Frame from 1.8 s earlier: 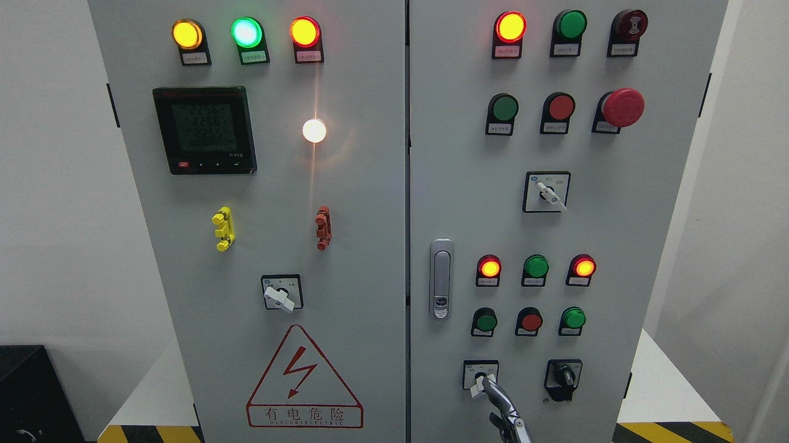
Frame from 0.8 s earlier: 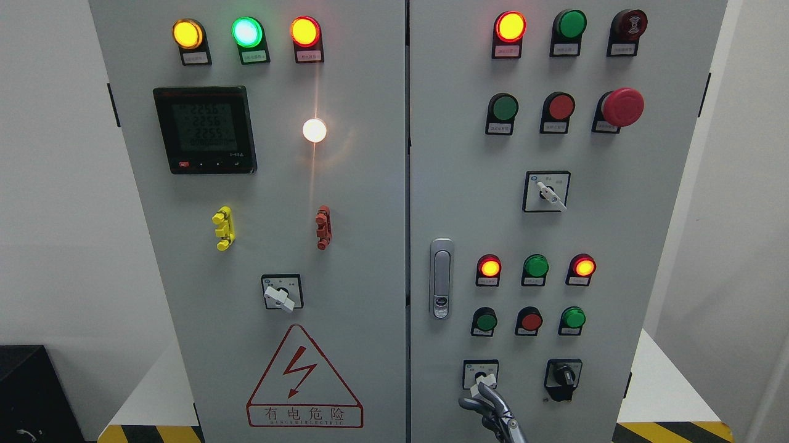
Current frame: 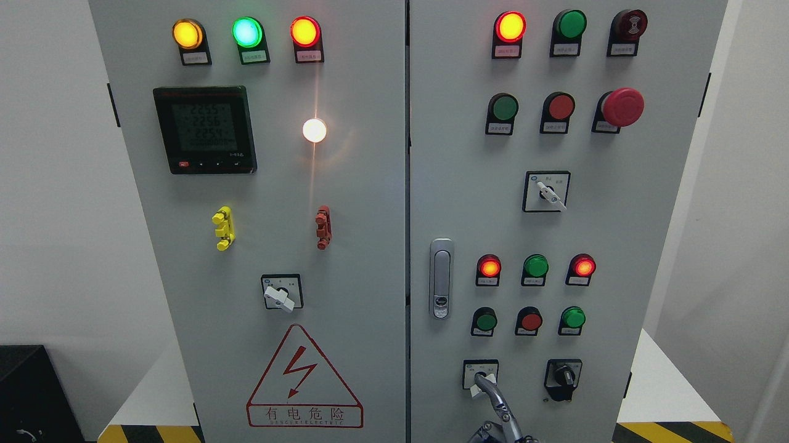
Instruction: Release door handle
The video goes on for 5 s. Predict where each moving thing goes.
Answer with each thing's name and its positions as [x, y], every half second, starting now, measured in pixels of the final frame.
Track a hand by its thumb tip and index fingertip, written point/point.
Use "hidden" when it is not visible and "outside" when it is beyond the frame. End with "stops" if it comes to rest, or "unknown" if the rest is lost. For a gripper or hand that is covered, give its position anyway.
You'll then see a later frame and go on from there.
grey robot hand: [446, 442]/[477, 377] [424, 427]/[458, 348] [415, 402]/[449, 322] [413, 387]/[444, 310] [410, 381]/[440, 306] [410, 375]/[439, 304] stops

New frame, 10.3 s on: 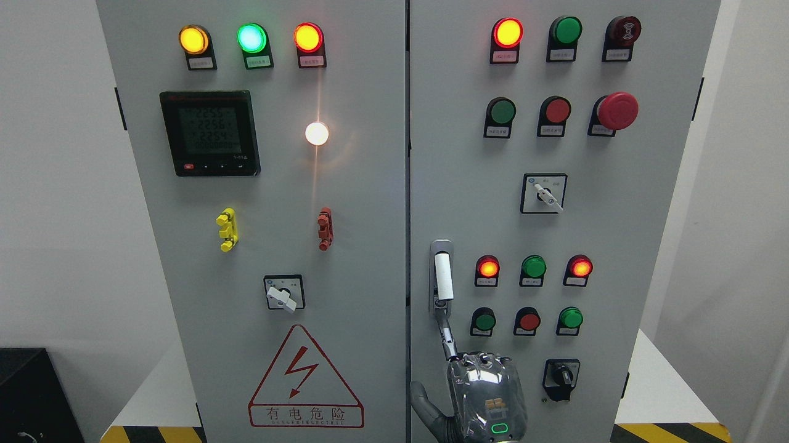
grey robot hand: [417, 384]/[440, 310] [417, 384]/[440, 310] [415, 383]/[440, 310] [415, 382]/[440, 309] [414, 380]/[440, 309] [415, 379]/[440, 309] [416, 375]/[441, 310] [417, 370]/[443, 315] [417, 369]/[443, 322] [420, 371]/[445, 336] [423, 373]/[447, 355]

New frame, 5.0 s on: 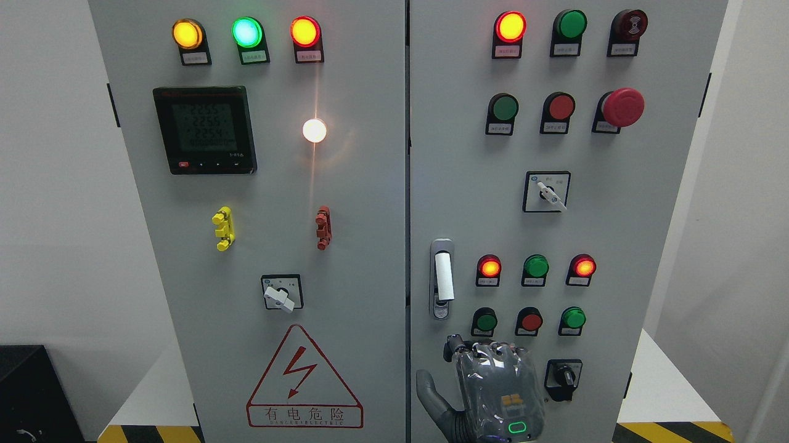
grey robot hand: [423, 373]/[448, 356] [426, 354]/[456, 351] [429, 335]/[464, 346] [431, 315]/[468, 330] [433, 306]/[471, 325] [434, 300]/[474, 320] [434, 296]/[475, 317] stops

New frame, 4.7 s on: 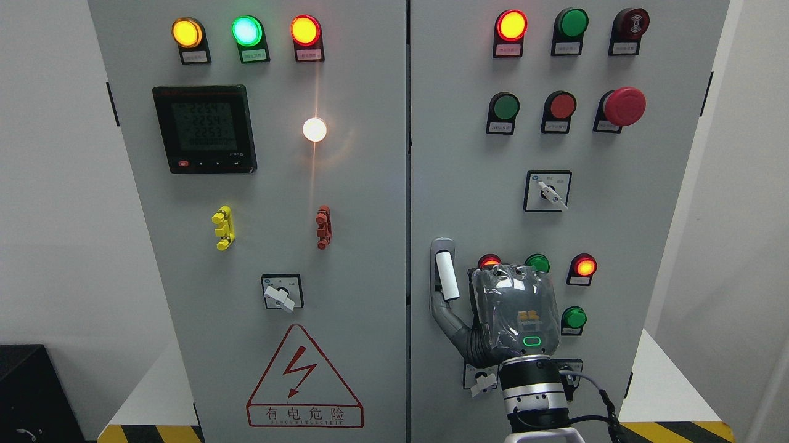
grey robot hand: [436, 294]/[476, 316] [437, 293]/[476, 316] [438, 293]/[477, 316] [439, 293]/[478, 316] [441, 292]/[479, 316] [442, 292]/[480, 315] [445, 291]/[482, 314] [447, 290]/[483, 314] [449, 290]/[484, 314] stops

